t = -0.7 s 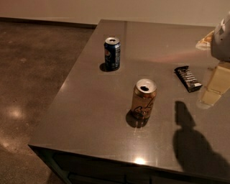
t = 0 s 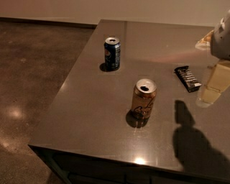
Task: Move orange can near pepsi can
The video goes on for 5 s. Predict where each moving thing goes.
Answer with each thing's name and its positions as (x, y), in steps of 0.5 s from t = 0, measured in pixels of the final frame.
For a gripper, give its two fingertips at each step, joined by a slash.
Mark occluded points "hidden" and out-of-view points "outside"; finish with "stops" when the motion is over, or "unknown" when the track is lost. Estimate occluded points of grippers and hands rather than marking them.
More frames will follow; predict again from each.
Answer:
orange LaCroix can: (144, 99) (144, 99) (144, 99) (144, 99) (144, 99) (144, 98) (143, 94) (140, 84) (133, 76) (129, 71) (127, 67)
robot gripper: (202, 104)/(197, 46) (187, 110)/(186, 55) (172, 116)/(175, 64) (157, 123)/(163, 70) (144, 119)/(153, 73) (136, 111)/(146, 76) (134, 100)/(144, 78) (131, 88)/(141, 67) (124, 80)/(135, 61) (120, 73)/(131, 56) (118, 69)/(130, 53)

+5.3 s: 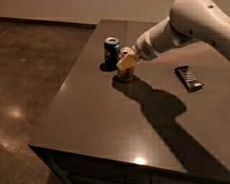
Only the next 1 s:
robot gripper: (118, 66)/(129, 50) (115, 66)/(126, 48) (112, 70)/(125, 47)

